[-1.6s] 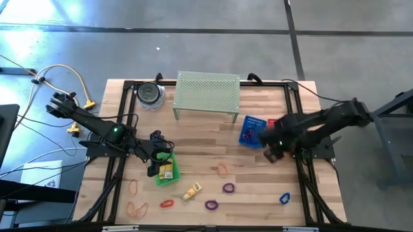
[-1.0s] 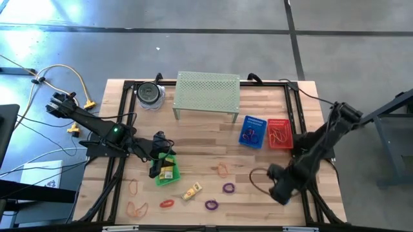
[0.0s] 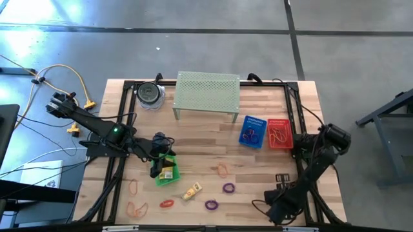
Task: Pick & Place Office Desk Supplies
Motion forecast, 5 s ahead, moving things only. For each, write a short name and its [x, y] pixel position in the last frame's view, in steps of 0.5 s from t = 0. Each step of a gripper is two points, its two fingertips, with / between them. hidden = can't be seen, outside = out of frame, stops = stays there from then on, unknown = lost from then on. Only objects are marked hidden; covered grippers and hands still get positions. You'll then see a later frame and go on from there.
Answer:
robot's left gripper: [176, 155]/[176, 164] [178, 155]/[178, 165] [178, 155]/[178, 165] [177, 155]/[177, 165] [175, 155]/[175, 165] [174, 157]/[174, 167] [175, 155]/[174, 165] [175, 155]/[174, 165] [166, 136]/[169, 145] [149, 125]/[154, 132] [149, 132]/[156, 138]
robot's right gripper: [285, 199]/[283, 191] [286, 197]/[284, 190] [284, 195]/[283, 194] [276, 188]/[276, 188] [254, 153]/[254, 153] [250, 136]/[250, 136] [255, 134]/[255, 132] [256, 132]/[258, 123] [248, 129]/[252, 119] [234, 149]/[236, 138] [230, 167]/[229, 155]

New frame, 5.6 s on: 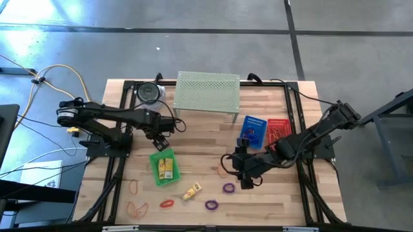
silver paper clip: hidden hidden hidden hidden hidden hidden [184, 144] [194, 148] [196, 146] [201, 145] [201, 145]
robot's left gripper: [155, 134]/[159, 140] [156, 136]/[160, 142] [157, 139]/[161, 145] [156, 140]/[159, 144] [157, 141]/[157, 141] [164, 131]/[164, 131] [185, 136]/[185, 136] [197, 143]/[197, 143] [198, 140]/[198, 140] [203, 140]/[203, 140] [203, 140]/[203, 140]
robot's right gripper: [227, 171]/[226, 159] [225, 169]/[225, 157] [226, 170]/[225, 158] [226, 170]/[225, 158] [225, 170]/[225, 158] [224, 170]/[224, 158] [212, 152]/[215, 141] [203, 155]/[205, 145] [198, 153]/[200, 143] [197, 150]/[200, 141] [198, 149]/[199, 144]

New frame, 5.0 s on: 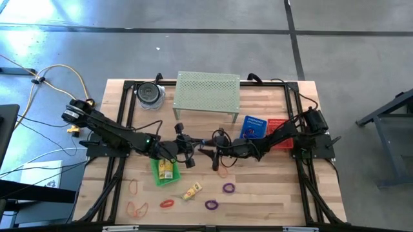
silver paper clip: [201, 145] [201, 145] hidden hidden hidden hidden hidden hidden [279, 137] stops
robot's left gripper: [203, 140]/[203, 140] [203, 141]/[203, 141] [202, 145]/[203, 153] [201, 151]/[201, 160] [199, 151]/[199, 161] [196, 154]/[196, 163] [195, 156]/[195, 165] [195, 158]/[195, 168] [177, 182]/[174, 193] [169, 195]/[168, 205] [164, 199]/[164, 209]
robot's right gripper: [198, 149]/[199, 144] [199, 146]/[199, 146] [200, 147]/[200, 147] [224, 142]/[224, 142] [271, 136]/[271, 136] [286, 137]/[286, 137] [281, 134]/[284, 133] [275, 127]/[283, 123] [265, 123]/[273, 118] [262, 126]/[269, 120] [250, 131]/[256, 124]

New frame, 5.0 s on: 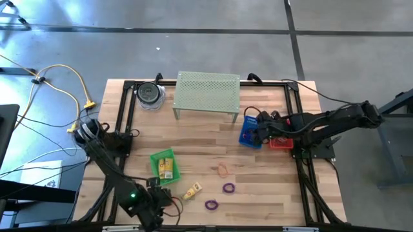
red hair tie: [166, 204] hidden hidden hidden hidden hidden [214, 177] [220, 168] [223, 168] [227, 166] [230, 163]
robot's left gripper: [164, 199]/[164, 209] [164, 204]/[165, 214] [168, 200]/[170, 209] [168, 201]/[170, 208] [171, 203]/[171, 204] [192, 192]/[192, 193] [214, 178]/[214, 178] [221, 166]/[221, 167] [225, 167]/[225, 167] [226, 166]/[226, 167] [227, 162]/[226, 169]
robot's right gripper: [250, 131]/[256, 124] [238, 143]/[241, 134] [236, 154]/[236, 144] [237, 157]/[236, 147] [240, 164]/[237, 154] [242, 172]/[240, 161] [227, 180]/[224, 169] [225, 181]/[223, 170] [224, 174]/[222, 165] [223, 171]/[223, 169] [223, 170]/[223, 170]

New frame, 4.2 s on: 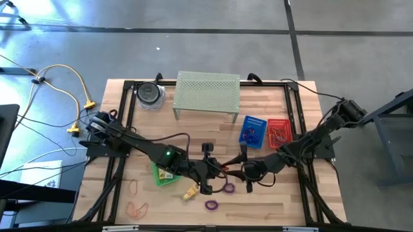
red hair tie: [225, 168] [228, 165] [231, 162] [238, 155] [254, 138] hidden hidden hidden hidden [256, 133] [256, 133]
robot's left gripper: [226, 166]/[226, 167] [226, 166]/[226, 167] [226, 159]/[226, 169] [226, 159]/[227, 170] [225, 162]/[226, 173] [221, 164]/[222, 176] [218, 164]/[219, 175] [217, 165]/[218, 176] [214, 165]/[215, 176] [212, 173]/[212, 184] [210, 179]/[209, 191]
robot's right gripper: [223, 173]/[223, 166] [223, 170]/[223, 169] [224, 171]/[224, 171] [238, 156]/[238, 156] [257, 131]/[257, 130] [257, 127]/[258, 126] [254, 130]/[256, 128] [252, 130]/[256, 124] [245, 134]/[247, 127] [248, 170]/[245, 161] [240, 182]/[236, 173]

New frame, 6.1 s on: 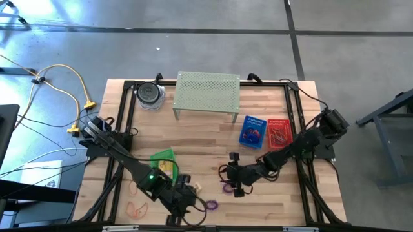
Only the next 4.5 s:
orange rubber band: [223, 170] [223, 170] [223, 170] [223, 171] hidden hidden hidden hidden hidden [281, 144]
robot's left gripper: [194, 200]/[191, 212] [185, 205]/[182, 216] [184, 207]/[181, 218] [184, 206]/[181, 218] [185, 205]/[182, 216] [188, 200]/[186, 212] [193, 195]/[190, 206] [200, 186]/[198, 197] [203, 185]/[201, 196] [198, 192]/[196, 204]
robot's right gripper: [220, 181]/[220, 173] [222, 179]/[221, 172] [222, 178]/[222, 171] [224, 172]/[224, 172] [229, 169]/[229, 169] [250, 164]/[250, 164] [271, 155]/[271, 155] [285, 142]/[285, 142] [281, 136]/[281, 135] [279, 134]/[284, 129]

